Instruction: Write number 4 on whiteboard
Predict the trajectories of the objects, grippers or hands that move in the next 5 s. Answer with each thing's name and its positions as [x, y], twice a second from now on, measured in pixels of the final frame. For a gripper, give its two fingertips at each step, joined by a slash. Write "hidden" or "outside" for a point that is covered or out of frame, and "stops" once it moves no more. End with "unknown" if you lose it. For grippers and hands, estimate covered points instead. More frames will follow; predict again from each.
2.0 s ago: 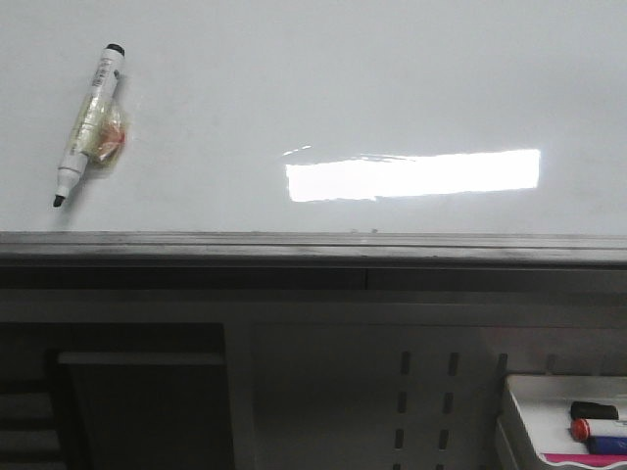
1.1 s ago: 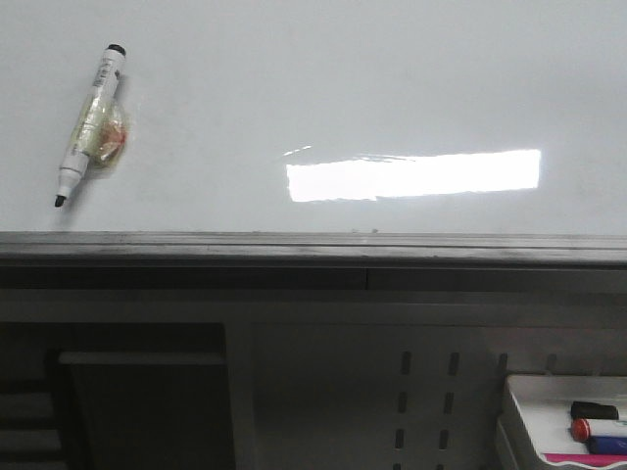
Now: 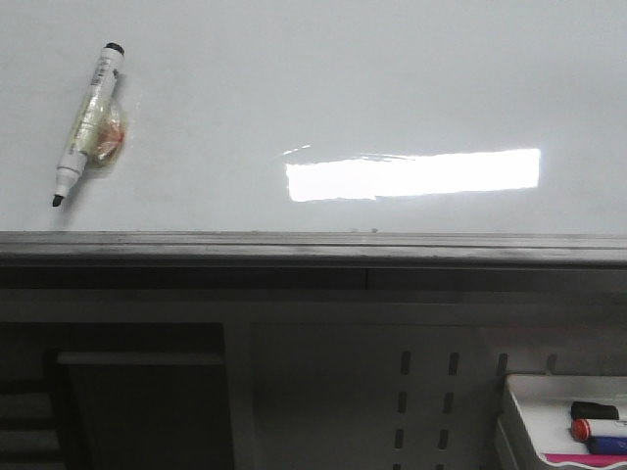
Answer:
black whiteboard marker with taped magnet: [94, 125] [94, 125] [94, 125] [94, 125] [113, 124] [163, 127] [231, 110] [259, 107] [261, 100] [278, 32] [306, 71]
robot's left gripper: outside outside outside [32, 155]/[84, 159] [99, 174]/[112, 175] [137, 168]/[146, 177] [220, 158]/[225, 176] [224, 156]/[229, 175] [143, 97]/[171, 159] outside/[10, 18] outside/[7, 44]
robot's right gripper: outside outside outside outside outside outside outside outside outside outside [281, 55]/[295, 53]

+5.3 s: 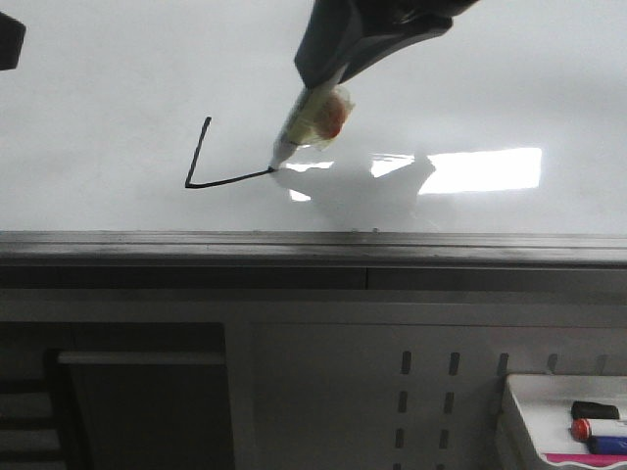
black whiteboard marker with taped magnet: [323, 94] [290, 48] [267, 101] [235, 124] [186, 97] [126, 90] [67, 83] [112, 131] stops
robot's left gripper: outside/[7, 44] outside/[7, 44] outside/[7, 44] outside/[17, 46] [122, 134]/[151, 189] [137, 177]/[143, 190] [71, 168]/[83, 167] [92, 187]/[125, 178] [40, 64]/[62, 55] outside outside
robot's right gripper: [359, 36]/[373, 34] outside [312, 30]/[326, 28] [288, 66]/[302, 64] outside outside outside outside outside outside outside

